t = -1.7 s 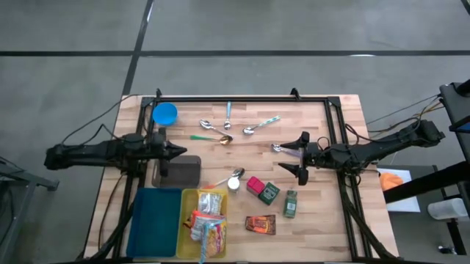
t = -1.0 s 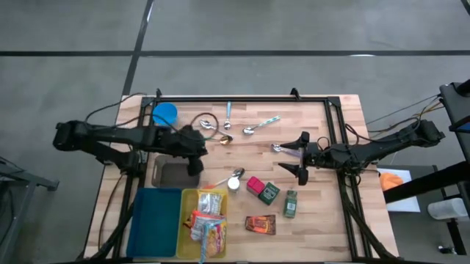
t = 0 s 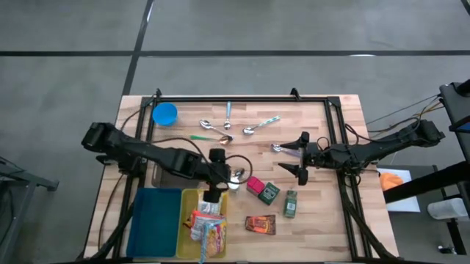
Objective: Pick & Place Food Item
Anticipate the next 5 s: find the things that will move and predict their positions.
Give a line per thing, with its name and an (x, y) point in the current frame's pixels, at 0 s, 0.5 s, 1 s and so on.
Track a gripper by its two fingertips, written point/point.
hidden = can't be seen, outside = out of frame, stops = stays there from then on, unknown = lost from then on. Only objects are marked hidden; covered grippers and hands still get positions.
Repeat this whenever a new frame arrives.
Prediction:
white-capped spice shaker: (234, 185) (234, 185) (234, 185) (234, 185) (233, 183) (232, 180) (230, 177) (206, 170) (175, 182) (156, 194) (148, 197)
robot's left gripper: (231, 168)/(228, 188) (237, 174)/(235, 191) (236, 175)/(234, 192) (237, 173)/(235, 189) (237, 176)/(236, 186) (237, 177)/(236, 185) (237, 174)/(237, 183) (209, 162)/(212, 171) (173, 178)/(179, 184) (152, 195)/(160, 199) (141, 197)/(151, 198)

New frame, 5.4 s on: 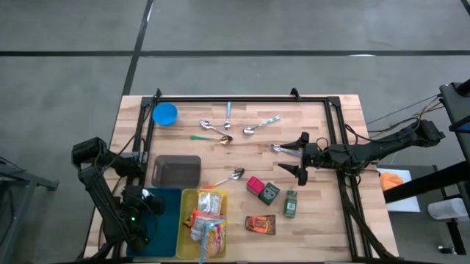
robot's left gripper: (140, 195)/(151, 196) (141, 198)/(152, 197) (140, 198)/(153, 198) (141, 197)/(155, 197) (138, 197)/(158, 198) (148, 191)/(165, 197) (185, 163)/(197, 179) (223, 150)/(224, 172) (234, 157)/(227, 179) (246, 164)/(237, 184) (258, 170)/(249, 189)

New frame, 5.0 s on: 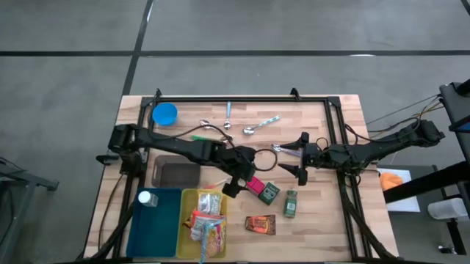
pink spice tin: (255, 186) (255, 186) (255, 186) (256, 186) (256, 187) (254, 181) (253, 176) (225, 163) (195, 173) (169, 191) (160, 199)
robot's left gripper: (258, 170)/(249, 189) (262, 175)/(254, 193) (261, 176)/(254, 194) (259, 180)/(255, 190) (259, 181)/(255, 190) (258, 181)/(255, 190) (254, 169)/(252, 179) (223, 157)/(226, 168) (191, 171)/(199, 179) (164, 196)/(174, 200) (152, 202)/(162, 203)

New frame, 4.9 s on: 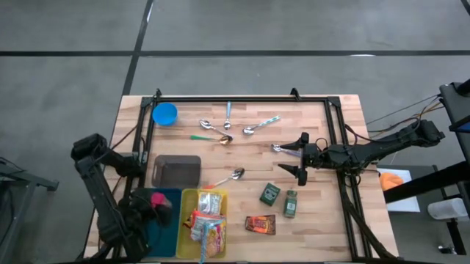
robot's left gripper: (153, 204)/(164, 206) (158, 199)/(169, 200) (163, 199)/(175, 199) (163, 199)/(175, 200) (160, 199)/(178, 200) (161, 196)/(180, 198) (171, 184)/(189, 191) (195, 159)/(211, 171) (221, 147)/(233, 160) (232, 152)/(241, 166) (243, 171)/(252, 184)

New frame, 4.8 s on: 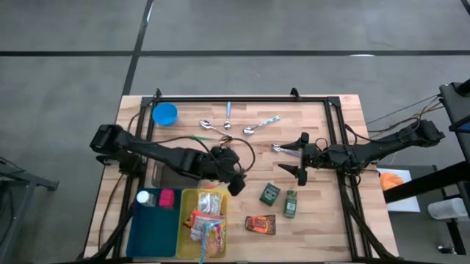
dark green spice tin: (269, 194) (269, 194) (269, 194) (269, 194) (269, 194) (261, 192) (254, 193) stops
robot's left gripper: (237, 163)/(247, 176) (254, 181)/(265, 193) (265, 188)/(276, 201) (264, 186)/(275, 199) (262, 185)/(272, 197) (247, 181)/(258, 193) (233, 184)/(245, 195) (241, 185)/(250, 199) (246, 186)/(255, 201) (243, 189)/(252, 203) (243, 190)/(250, 202)

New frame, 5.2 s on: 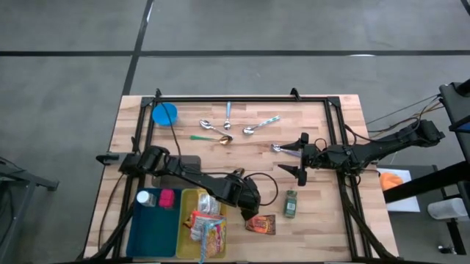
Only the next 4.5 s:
dark green spice tin: (251, 196) (251, 196) (251, 196) (246, 196) (218, 197) (191, 197) (171, 208) (156, 219) stops
robot's left gripper: (243, 190)/(250, 201) (243, 190)/(250, 200) (243, 190)/(250, 200) (243, 186)/(250, 197) (227, 175)/(236, 184) (185, 188)/(198, 193) (156, 221)/(170, 223) (147, 230)/(161, 229) stops

